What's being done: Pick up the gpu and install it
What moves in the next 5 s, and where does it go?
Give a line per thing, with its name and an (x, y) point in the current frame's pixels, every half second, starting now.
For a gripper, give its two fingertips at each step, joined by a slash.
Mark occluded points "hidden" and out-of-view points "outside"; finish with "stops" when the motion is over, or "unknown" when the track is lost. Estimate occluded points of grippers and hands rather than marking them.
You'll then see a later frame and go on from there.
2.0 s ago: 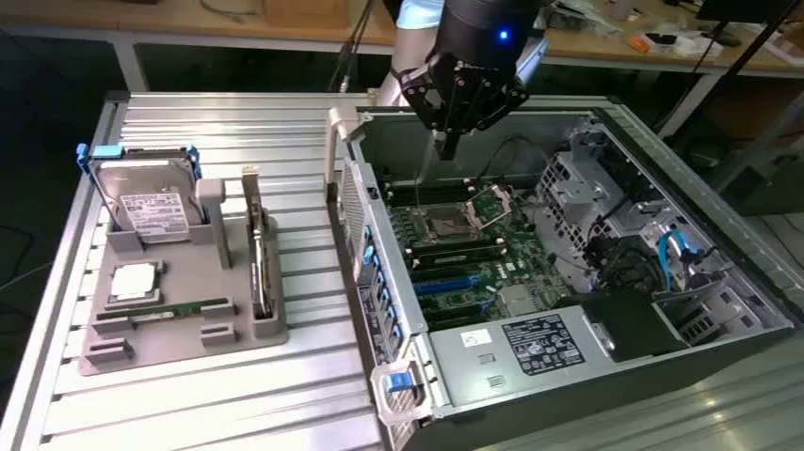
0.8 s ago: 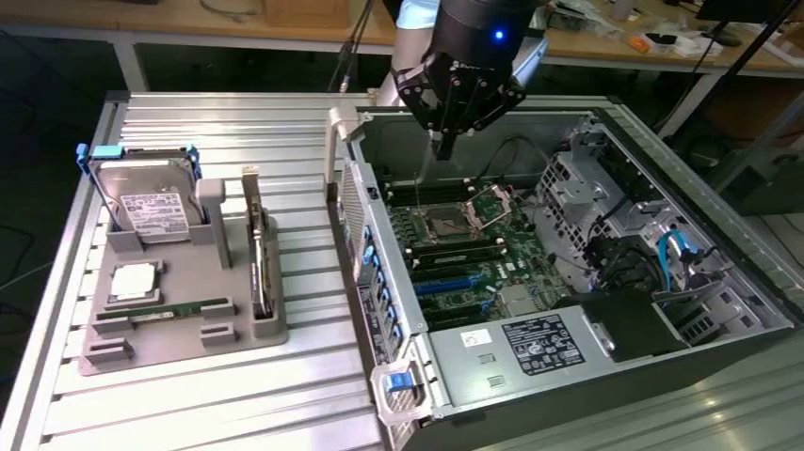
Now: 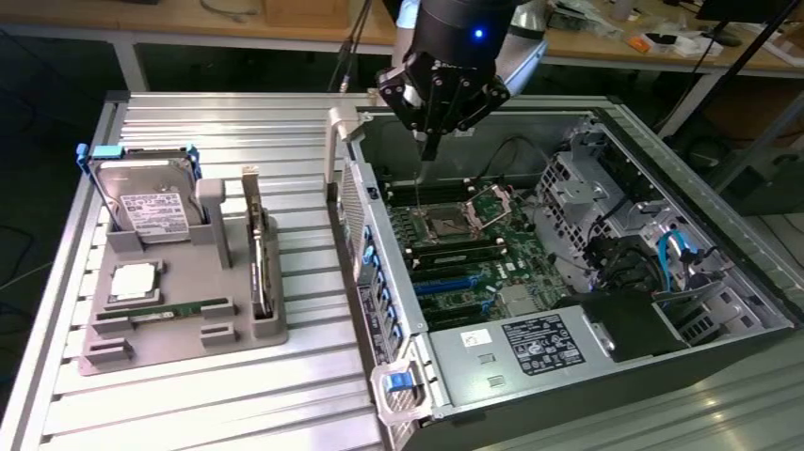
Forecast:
black robot gripper: (425, 159)/(432, 160) (412, 160)/(420, 160) (399, 160)/(407, 160) (384, 161)/(392, 161) (364, 162)/(372, 162) (345, 163)/(352, 163) (323, 165)/(331, 165) (297, 166)/(306, 166) (271, 168)/(281, 168) (253, 169)/(263, 169) (242, 169)/(252, 169)

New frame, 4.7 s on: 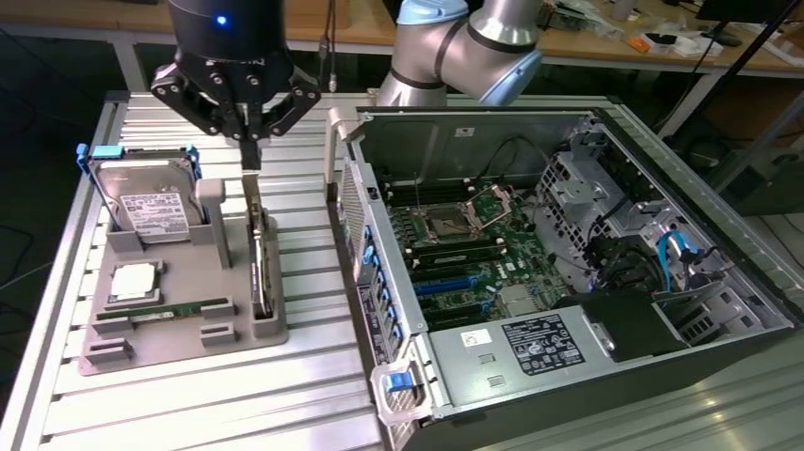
black robot gripper: (246, 169)/(256, 169) (239, 169)/(249, 169) (232, 170)/(248, 170) (224, 172)/(257, 172) (211, 172)/(269, 172) (203, 170)/(277, 170) (197, 169)/(283, 169) (198, 171)/(283, 171) (199, 177)/(283, 176) (201, 183)/(283, 182) (202, 190)/(284, 188)

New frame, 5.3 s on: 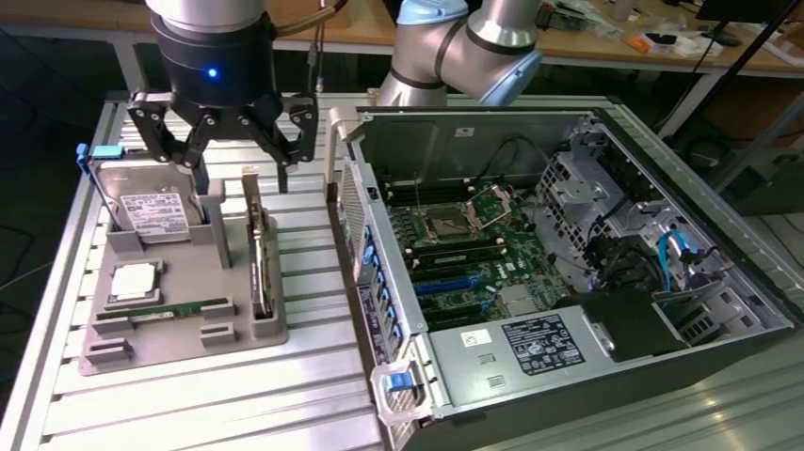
black robot gripper: (202, 194)/(284, 192) (204, 200)/(284, 198) (205, 207)/(284, 204) (207, 213)/(284, 210) (208, 219)/(285, 217) (210, 225)/(285, 223) (211, 231)/(286, 228) (213, 237)/(286, 233) (214, 242)/(286, 239) (216, 247)/(286, 244) (217, 252)/(286, 249)

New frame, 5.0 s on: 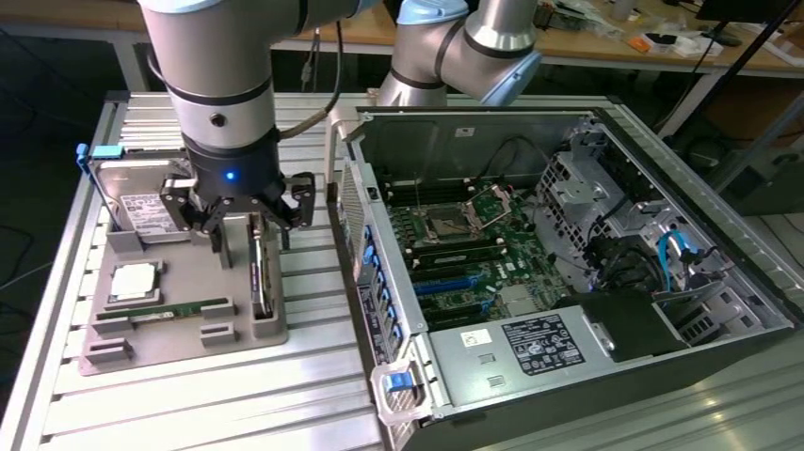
black robot gripper: (217, 252)/(286, 249) (218, 257)/(286, 253) (219, 261)/(286, 257) (219, 263)/(286, 260) (220, 264)/(286, 260) (219, 262)/(286, 258) (218, 258)/(286, 254) (216, 253)/(286, 249) (215, 248)/(286, 244) (214, 243)/(285, 239) (212, 235)/(285, 232)

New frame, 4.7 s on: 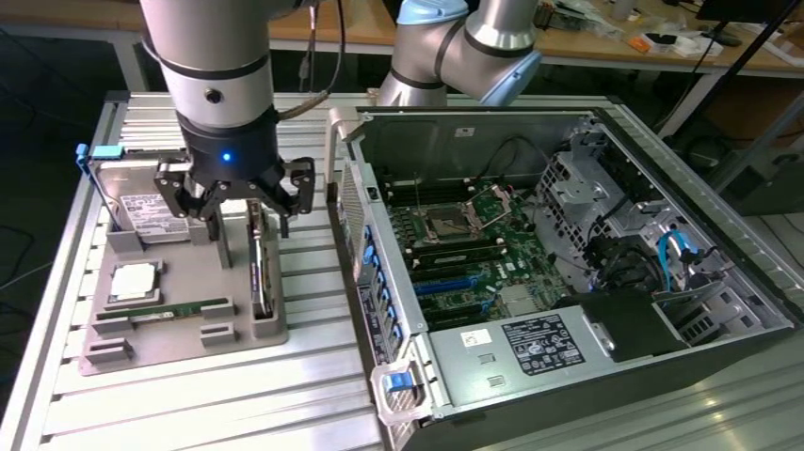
black robot gripper: (214, 241)/(285, 237) (212, 232)/(284, 228) (210, 223)/(283, 220) (208, 214)/(282, 211) (206, 205)/(281, 203) (208, 205)/(279, 203) (211, 205)/(276, 203) (213, 204)/(273, 203) (222, 205)/(264, 204) (231, 205)/(253, 205) (237, 205)/(246, 205)

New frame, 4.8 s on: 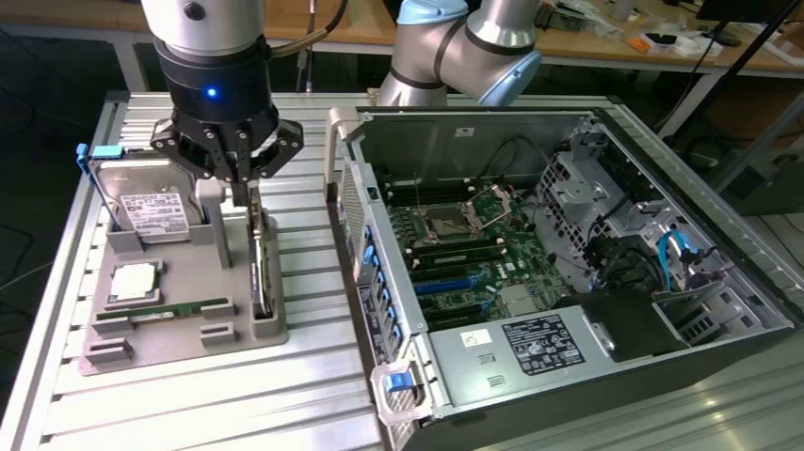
black robot gripper: (237, 205)/(246, 205) (237, 204)/(246, 204) (237, 203)/(245, 203) (236, 202)/(245, 202) (231, 202)/(250, 202) (227, 202)/(256, 202) (221, 202)/(261, 201) (210, 201)/(273, 198) (206, 204)/(276, 201) stops

